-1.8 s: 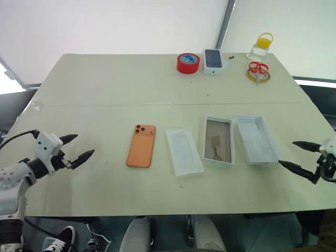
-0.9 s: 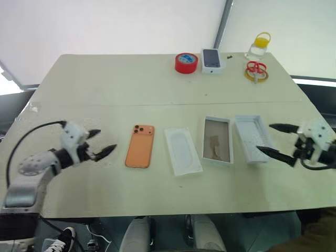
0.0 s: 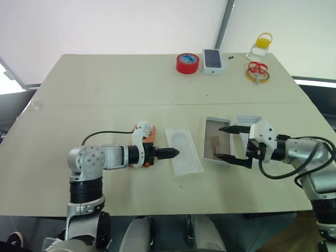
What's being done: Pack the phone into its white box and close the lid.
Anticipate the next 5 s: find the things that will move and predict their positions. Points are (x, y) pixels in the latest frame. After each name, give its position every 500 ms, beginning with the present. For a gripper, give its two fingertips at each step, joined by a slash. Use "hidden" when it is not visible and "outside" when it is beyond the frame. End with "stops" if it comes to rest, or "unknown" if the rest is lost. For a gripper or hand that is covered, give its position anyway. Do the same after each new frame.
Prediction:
white insert tray: (184, 151) (185, 151) (185, 150) (182, 144) (183, 136) (184, 128) (191, 137) (191, 140) stops
white box base with brown interior: (219, 141) (219, 141) (219, 141) (215, 142) (205, 142) (194, 143) stops
left gripper: (179, 152)/(177, 153) (179, 152)/(178, 153) (177, 152)/(176, 153) (173, 146)/(172, 147) (174, 138)/(173, 139) (175, 131)/(174, 132) (182, 138)/(180, 139) (179, 130)/(177, 132) (150, 121)/(155, 127) (128, 116)/(140, 125) (127, 115)/(139, 124)
right gripper: (218, 129)/(213, 154) (216, 134)/(212, 159) (214, 140)/(211, 166) (210, 148)/(208, 172) (206, 148)/(203, 172) (202, 149)/(197, 172) (220, 143)/(217, 164) (212, 130)/(208, 147) (196, 133)/(195, 140) (186, 146)/(188, 147) (186, 151)/(188, 152)

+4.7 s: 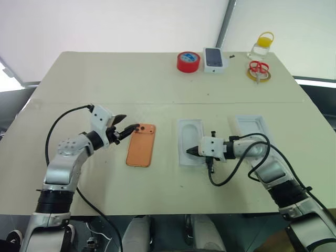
orange phone: (141, 146) (141, 146) (141, 146) (141, 146) (141, 146) (141, 146) (141, 145) (142, 143) (140, 142) (140, 137) (140, 131)
left gripper: (127, 115)/(140, 125) (128, 114)/(140, 123) (130, 113)/(140, 122) (126, 117)/(136, 123) (121, 126)/(126, 128) (127, 136)/(124, 138) (135, 143)/(132, 145) (148, 141)/(145, 143) (150, 139)/(148, 141) (148, 135)/(145, 137) (145, 131)/(143, 133)
right gripper: (186, 151)/(187, 152) (187, 149)/(188, 150) (187, 144)/(188, 145) (186, 143)/(187, 144) (181, 131)/(182, 132) (164, 128)/(165, 129) (154, 140)/(155, 142) (154, 140)/(155, 141) (155, 141)/(156, 144) (167, 146)/(169, 156) (179, 152)/(181, 169)

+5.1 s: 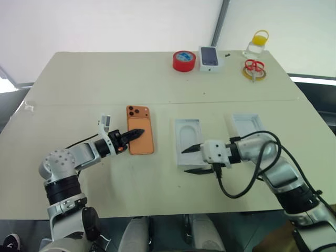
orange phone: (140, 130) (143, 124) (147, 117) (151, 117) (164, 126) (173, 130) (174, 128) (173, 130) (178, 131) (189, 134) (201, 137)
white insert tray: (192, 142) (185, 138) (176, 134) (171, 130) (174, 130) (174, 130) (174, 130) (174, 130) (178, 131) (189, 134) (201, 137)
white box base with brown interior: (192, 143) (185, 140) (176, 135) (171, 131) (174, 131) (174, 131) (174, 131) (174, 131) (178, 132) (189, 135) (201, 138)
left gripper: (144, 130)/(143, 132) (148, 124)/(146, 126) (151, 118)/(149, 119) (155, 117)/(154, 119) (168, 126)/(166, 127) (178, 127)/(176, 128) (179, 127)/(177, 128) (160, 126)/(158, 127) (156, 129)/(155, 131) (176, 133)/(174, 135) (187, 137)/(186, 139)
right gripper: (181, 153)/(184, 171) (179, 154)/(181, 166) (173, 153)/(175, 157) (173, 145)/(173, 150) (194, 131)/(191, 147) (194, 132)/(190, 148) (193, 131)/(190, 147) (194, 130)/(193, 140) (197, 131)/(199, 133) (203, 134)/(204, 136) (214, 136)/(215, 137)

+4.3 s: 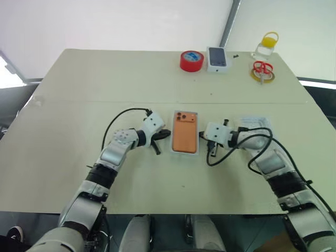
orange phone: (185, 132) (196, 135) (207, 139) (216, 141) stops
white insert tray: (185, 132) (196, 136) (207, 139) (216, 142) stops
white box base with brown interior: (185, 133) (196, 137) (207, 140) (216, 142) stops
white box lid with orange phone picture: (258, 140) (258, 140) (258, 140) (258, 140) (258, 140) (258, 140) (258, 140) (259, 139) (259, 138) (258, 134) (227, 134)
left gripper: (171, 132)/(170, 133) (183, 136)/(181, 137) (194, 140)/(192, 141) (203, 143)/(201, 144) (178, 127)/(183, 139) (160, 124)/(168, 142) (159, 129)/(167, 151) (156, 137)/(165, 162) (155, 135)/(165, 160) (156, 133)/(166, 157) (162, 131)/(167, 146)
right gripper: (198, 134)/(200, 135) (210, 135)/(211, 137) (221, 136)/(222, 138) (229, 138)/(231, 139) (233, 134)/(234, 136) (237, 137)/(238, 138) (238, 145)/(239, 147) (238, 142)/(239, 144) (240, 139)/(241, 140) (239, 132)/(241, 135) (214, 132)/(216, 134)

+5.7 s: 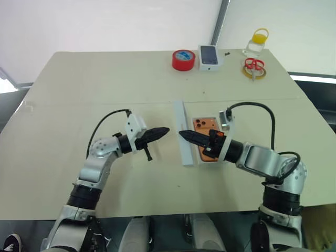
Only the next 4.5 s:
white box lid with orange phone picture: (184, 134) (191, 136) (199, 138) (205, 140) (211, 141) (216, 141) (217, 140) (216, 141) stops
left gripper: (170, 129)/(169, 130) (182, 134)/(181, 136) (189, 134)/(188, 135) (191, 136)/(190, 137) (193, 138)/(191, 139) (197, 133)/(195, 134) (200, 129)/(198, 130) (202, 128)/(201, 132) (204, 128)/(204, 134) (197, 124)/(204, 135)
right gripper: (178, 132)/(180, 133) (184, 130)/(186, 131) (196, 128)/(198, 129) (210, 128)/(211, 130) (223, 129)/(225, 130) (225, 129)/(226, 131) (224, 131)/(225, 132) (220, 139)/(220, 141) (217, 146)/(215, 150) (216, 143)/(210, 153)

